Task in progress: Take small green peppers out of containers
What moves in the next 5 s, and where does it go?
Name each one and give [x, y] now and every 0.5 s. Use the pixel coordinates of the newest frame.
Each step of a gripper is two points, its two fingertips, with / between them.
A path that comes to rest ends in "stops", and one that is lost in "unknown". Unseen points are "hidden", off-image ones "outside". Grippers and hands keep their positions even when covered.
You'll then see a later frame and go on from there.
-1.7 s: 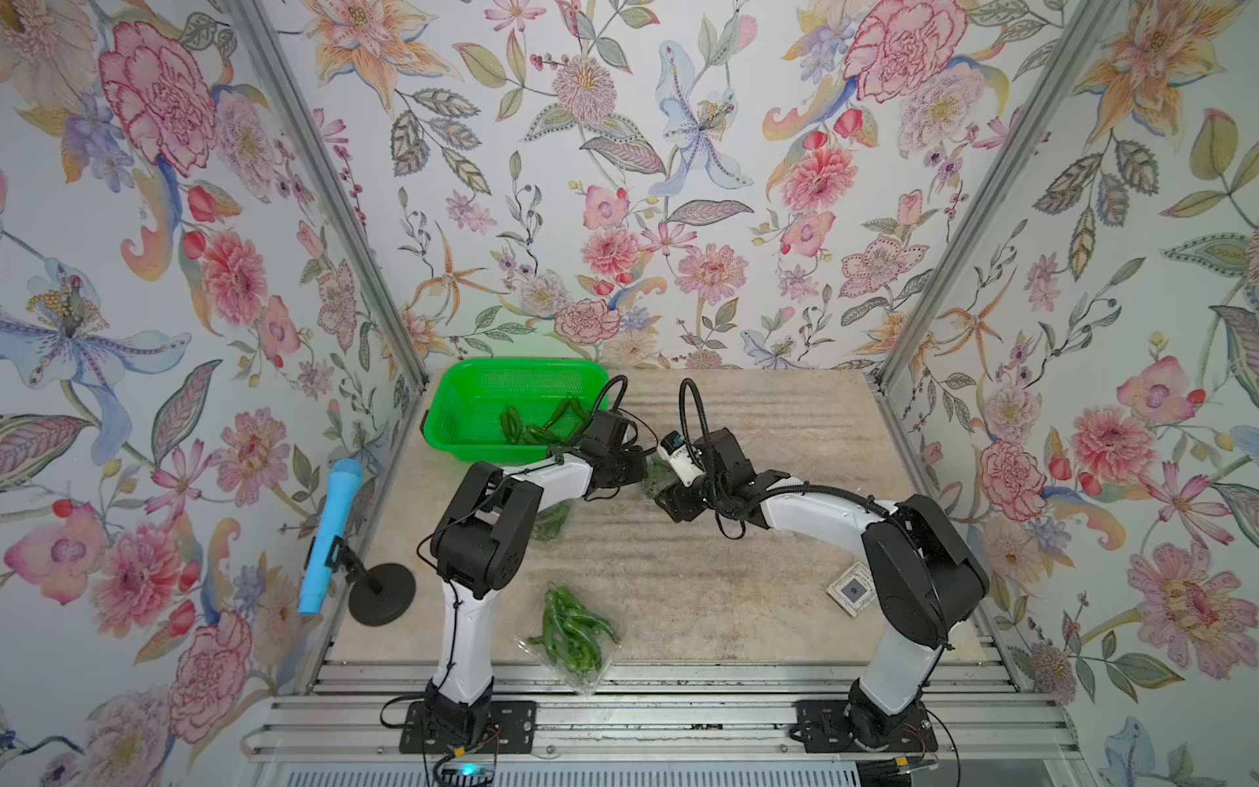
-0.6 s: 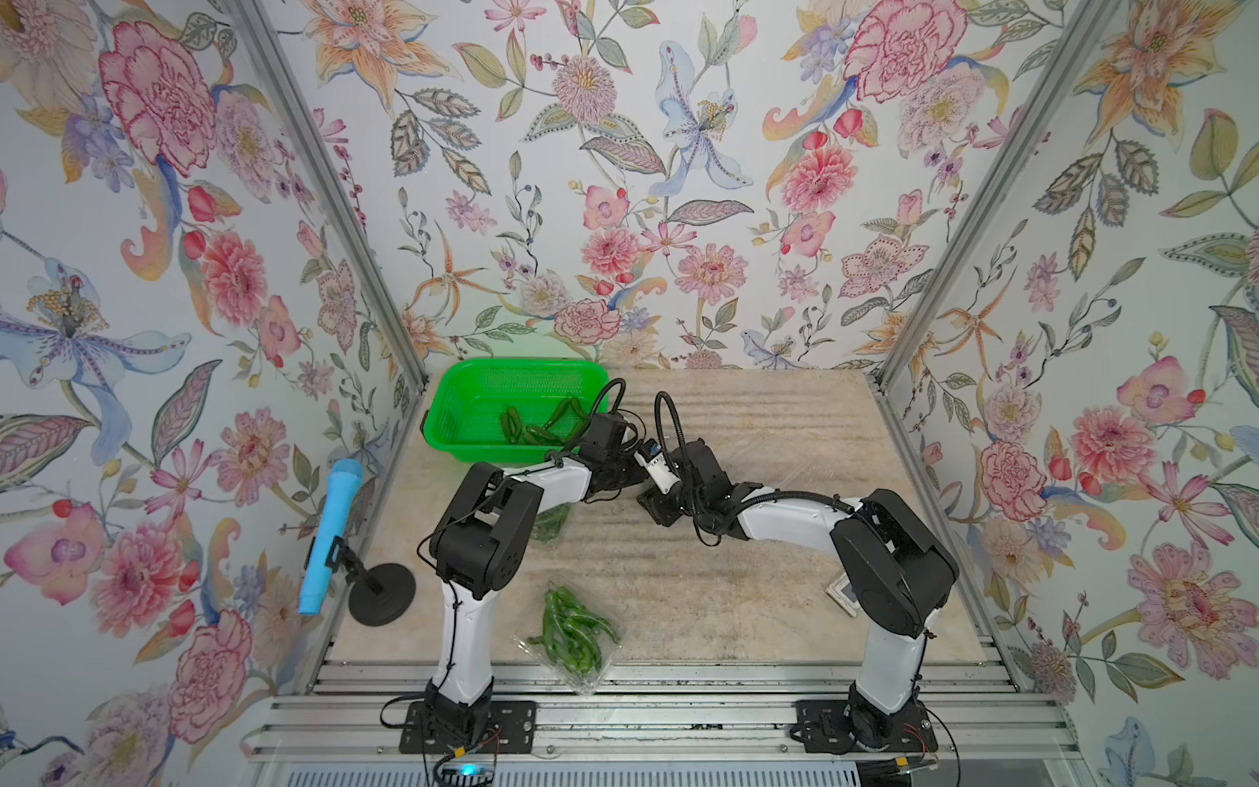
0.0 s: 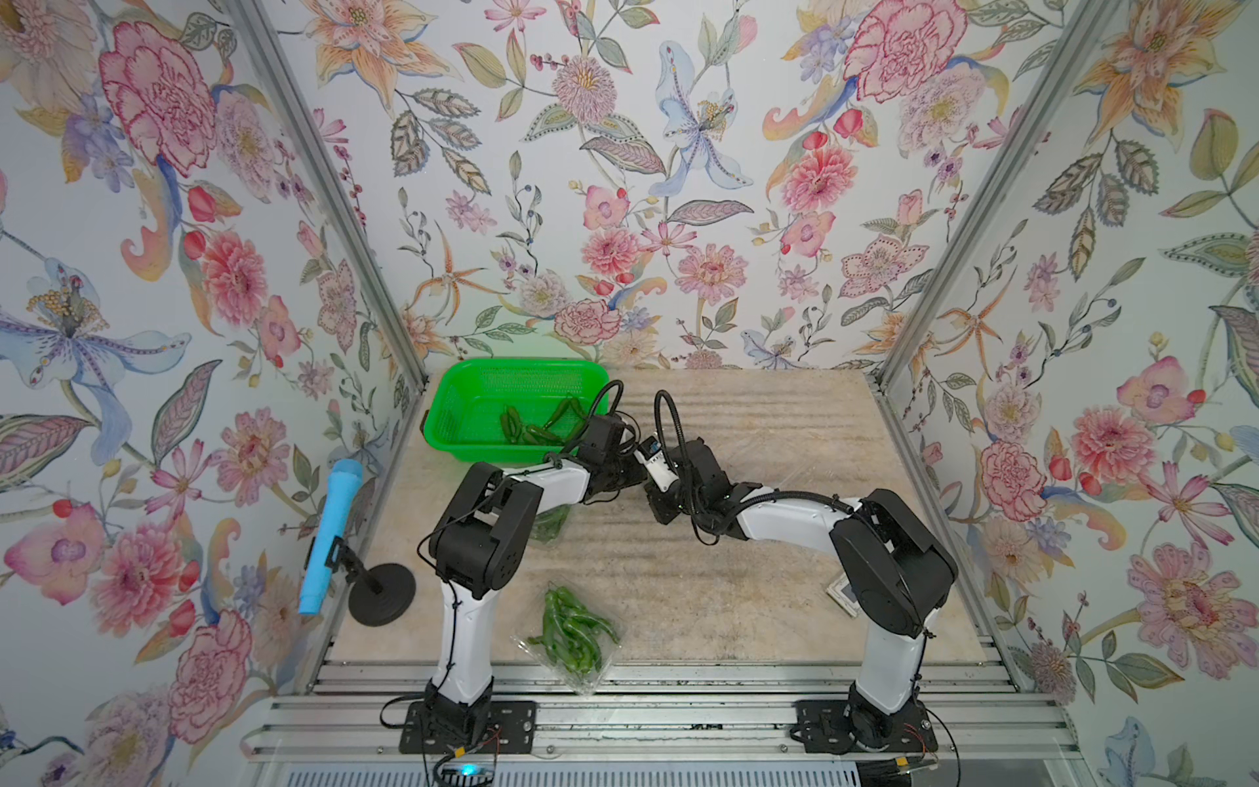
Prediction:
robot's left gripper: [646, 470]/[647, 469] [647, 471]/[647, 470] [646, 473]/[646, 473] [645, 474]/[645, 474] [644, 470]/[645, 470] [644, 471]/[645, 470] [637, 476]/[639, 476] [619, 469]/[630, 466] [607, 452]/[624, 448] [591, 441]/[608, 438] [586, 442]/[604, 439]
robot's right gripper: [647, 489]/[647, 489] [659, 483]/[659, 483] [676, 464]/[687, 458] [656, 491]/[681, 465] [653, 502]/[678, 471] [658, 486]/[685, 457] [688, 461]/[721, 443] [695, 461]/[729, 454] [682, 451]/[708, 448] [653, 453]/[687, 452] [680, 405]/[718, 402]

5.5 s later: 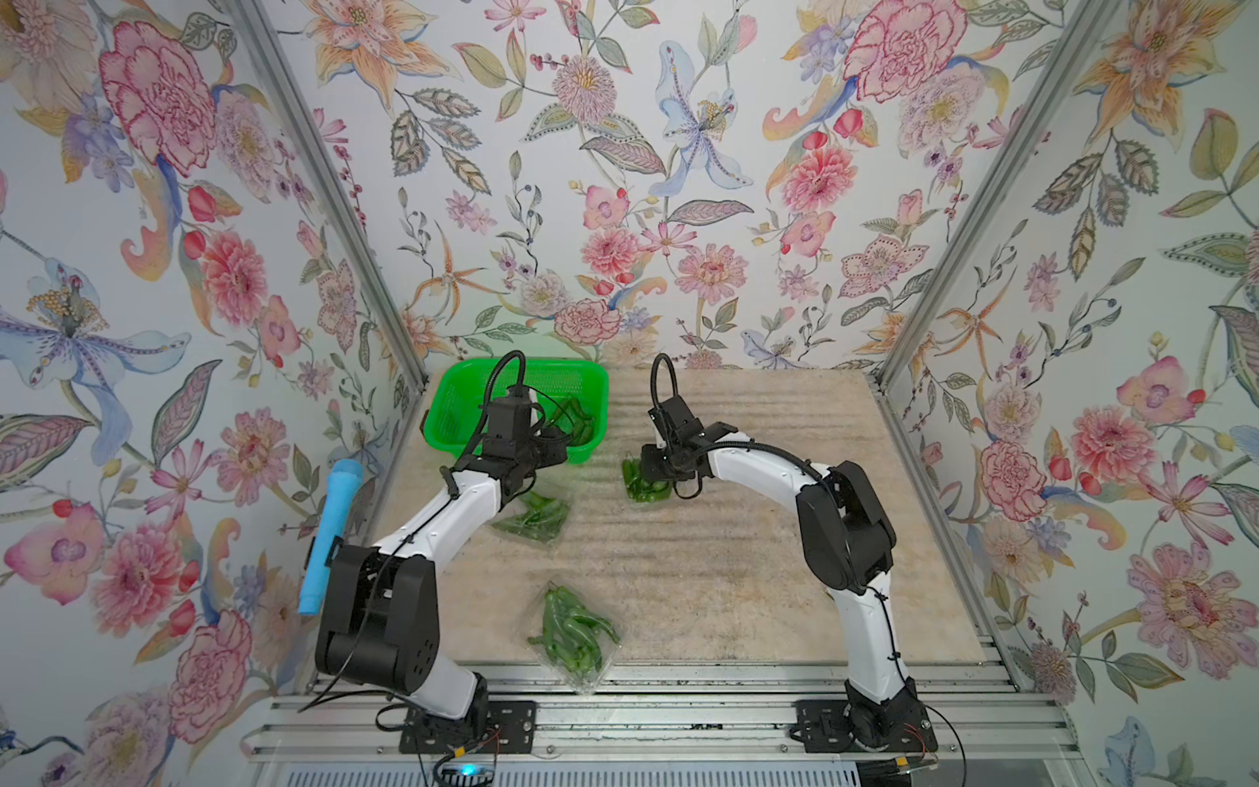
small green peppers: [643, 474] [643, 474] [643, 476] [643, 477] [643, 478] [642, 479] [608, 439] [579, 417] [575, 419] stops
robot's left gripper: [547, 442]/[566, 437] [545, 441]/[564, 436] [545, 441]/[564, 436] [543, 441]/[561, 436] [544, 439]/[562, 435] [545, 439]/[563, 434] [524, 436]/[542, 431] [524, 443]/[542, 437] [528, 448]/[548, 442] [619, 461]/[637, 461] [635, 475]/[652, 473]
robot's right gripper: [641, 468]/[659, 469] [632, 458]/[649, 460] [639, 456]/[654, 460] [636, 457]/[650, 461] [635, 468]/[647, 470] [639, 472]/[645, 473] [609, 427]/[615, 427] [568, 400]/[573, 399] [574, 402]/[591, 398] [668, 398]/[690, 396] [735, 450]/[757, 453]

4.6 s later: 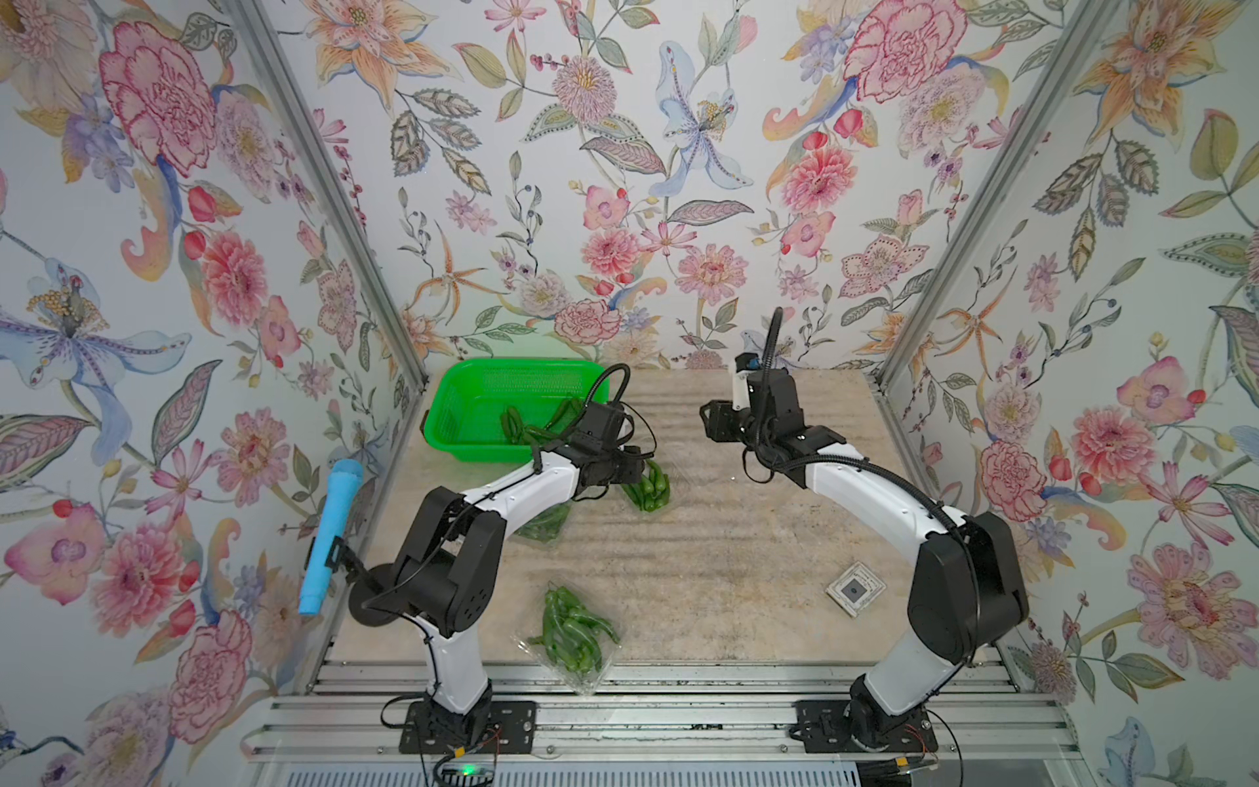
small green peppers: [651, 480] [651, 484] [645, 494] [645, 494] [641, 488] [617, 449] [556, 399] [551, 415] stops
robot's left gripper: [626, 466]/[644, 466] [636, 474]/[653, 473] [641, 483]/[656, 482] [645, 483]/[653, 482] [647, 473]/[654, 472] [607, 416]/[613, 415] [547, 384]/[560, 380] [569, 408]/[585, 405] [642, 470]/[660, 473] [636, 478]/[653, 480] [639, 485]/[651, 487]
robot's right gripper: [701, 411]/[723, 411] [737, 446]/[759, 450] [742, 453]/[763, 456] [747, 451]/[768, 455] [745, 450]/[765, 454] [725, 438]/[746, 441] [696, 445]/[717, 447] [700, 453]/[720, 455] [731, 476]/[753, 480] stops

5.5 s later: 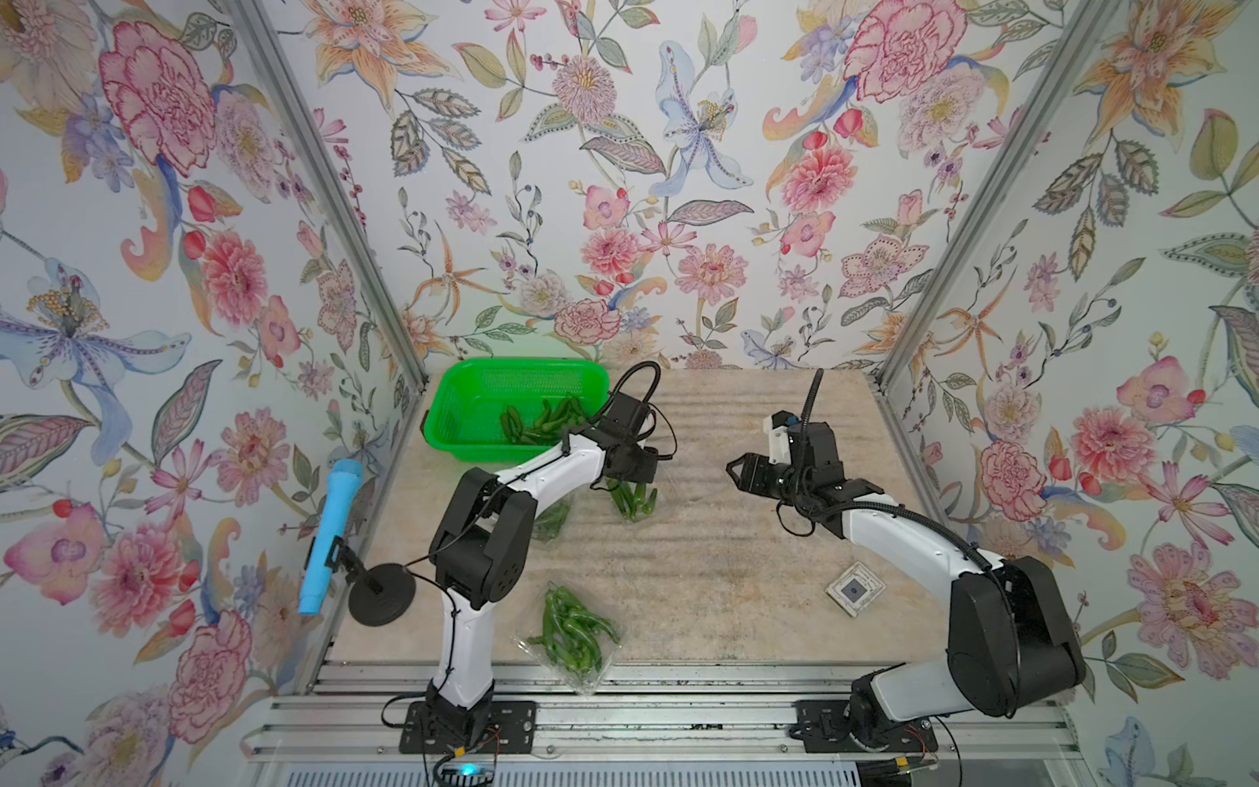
small green peppers: [643, 496] [559, 403] [537, 404] [540, 419] [541, 419] [541, 419] [541, 419] [541, 419] [541, 419] hidden [541, 419]
small green peppers: [622, 498] [622, 496] [622, 496] [622, 496] [622, 497] [624, 500] [627, 504] [626, 504] [622, 475] [607, 422] [549, 406]
robot's left gripper: [642, 468]/[647, 468] [566, 375]/[570, 374] [526, 404]/[542, 400] [567, 419]/[586, 417] [612, 469]/[630, 466] [621, 475]/[639, 473] [622, 486]/[640, 483] [626, 491]/[642, 489] [637, 481]/[643, 481] [602, 389]/[608, 388] [542, 391]/[557, 387]
robot's right gripper: [728, 467]/[748, 472] [682, 403]/[700, 406] [652, 430]/[669, 433] [684, 445]/[702, 448] [710, 472]/[729, 475] [721, 480]/[740, 483] [727, 479]/[746, 483] [730, 478]/[748, 482] [732, 479]/[750, 483] [675, 462]/[691, 463] [618, 478]/[634, 478]

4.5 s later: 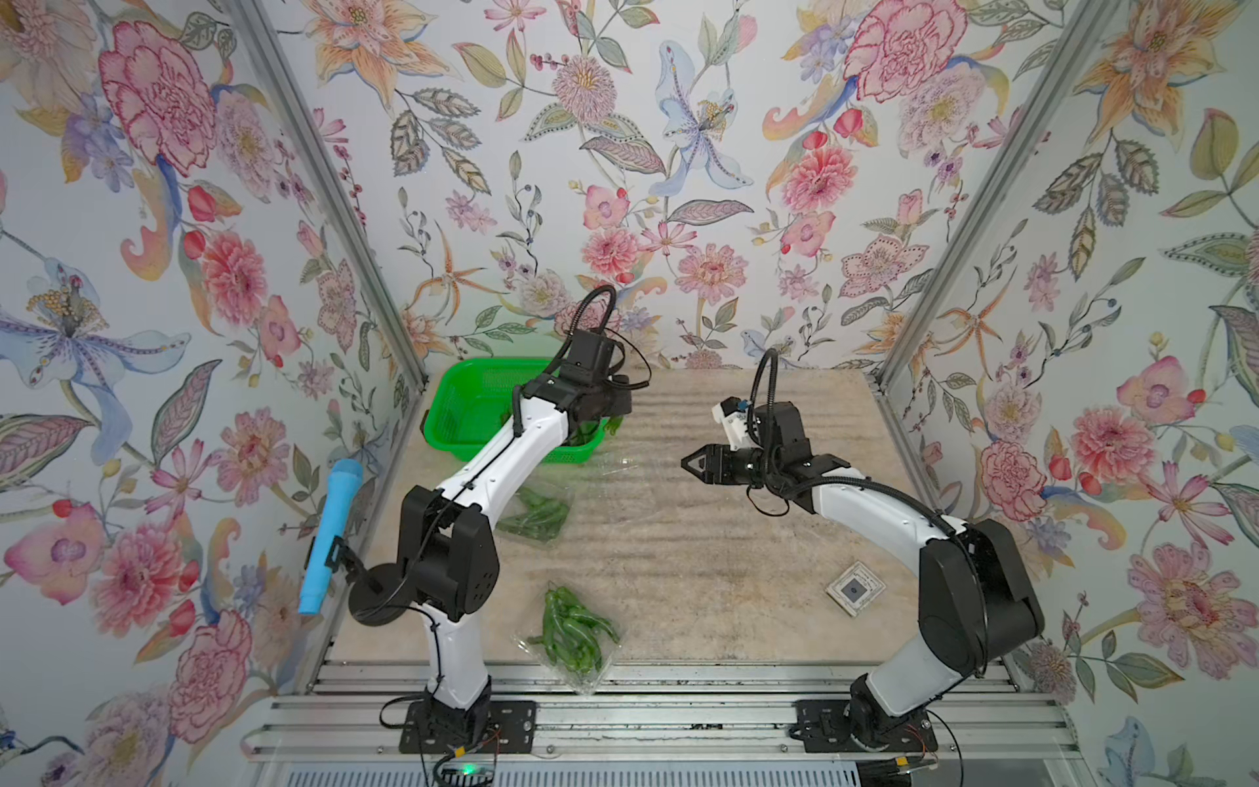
clear plastic bag: [639, 488] [639, 488] [645, 490] [763, 466] [779, 466] stops
clear bag of green peppers: [572, 634] [572, 634] [572, 634] [572, 634] [572, 634] [572, 634] [572, 634] [572, 634] [572, 634] [582, 641] [605, 637]
small green peppers: [612, 423] [549, 405] stops
robot's left gripper: [612, 395]/[618, 395] [541, 388]/[554, 385] [540, 400]/[558, 395] [526, 444]/[546, 438] [525, 494]/[546, 488] [531, 544]/[555, 539] [536, 569]/[560, 562] [540, 579]/[564, 571] [544, 582]/[567, 576] [558, 582]/[575, 577] [582, 576]/[599, 572]
robot's right gripper: [682, 463]/[698, 464] [617, 477]/[634, 476] [636, 493]/[654, 492] [701, 480]/[723, 479] [655, 450]/[681, 447] [630, 553]/[657, 552] [631, 590]/[660, 591] [620, 627]/[647, 626] [608, 632]/[633, 634] [613, 627]/[632, 630] [641, 597]/[661, 603]

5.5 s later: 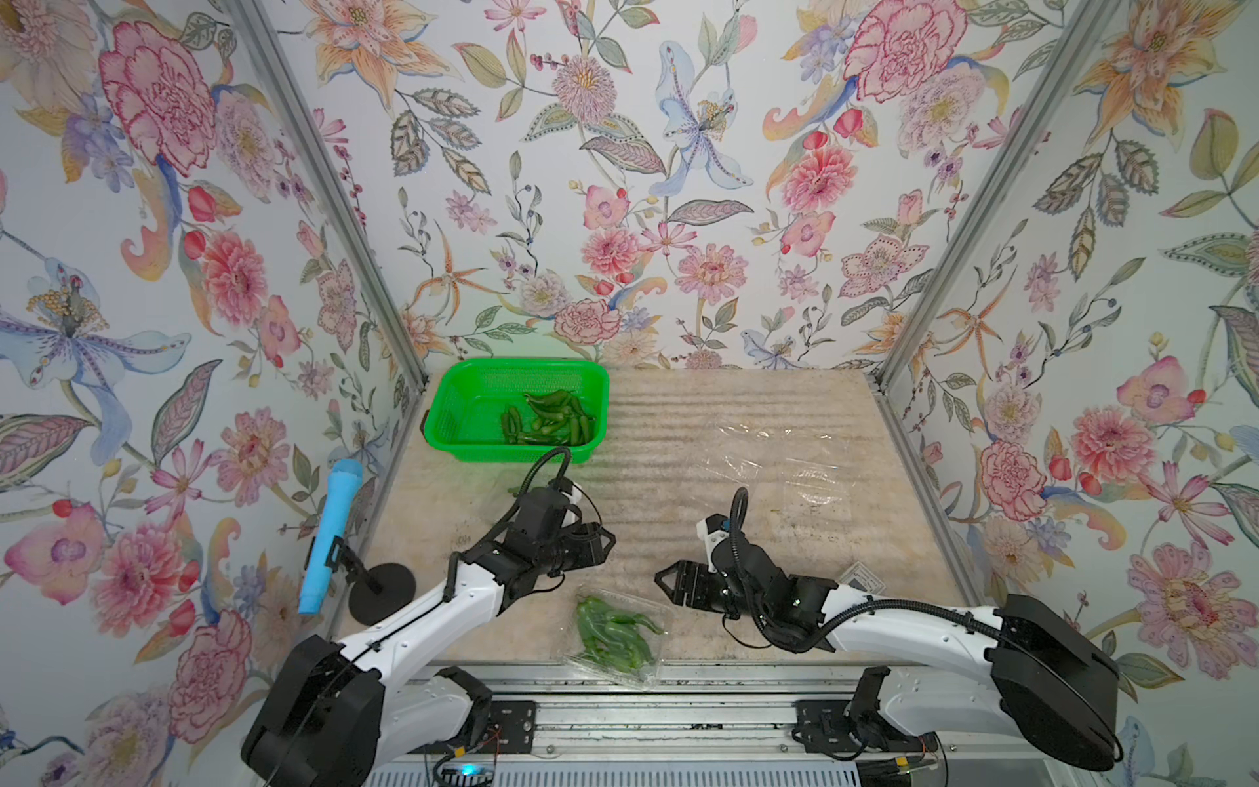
clear bag of green peppers: [618, 636] [618, 636] [614, 637] [617, 633] [632, 612] [653, 535] [643, 504] stops
robot's left gripper: [595, 544]/[614, 540] [568, 561]/[595, 559] [565, 593]/[589, 591] [580, 594]/[595, 593] [597, 570]/[608, 570] [651, 468]/[658, 468] [644, 427]/[659, 426] [602, 456]/[618, 454] [601, 512]/[613, 508] [604, 518]/[613, 515] [605, 522]/[613, 518]
robot's right gripper: [657, 578]/[684, 584] [659, 595]/[685, 602] [647, 620]/[674, 626] [646, 624]/[667, 629] [663, 600]/[678, 604] [684, 529]/[698, 536] [673, 503]/[694, 513] [678, 476]/[702, 479] [648, 445]/[669, 445] [645, 449]/[665, 449] [645, 455]/[665, 456]

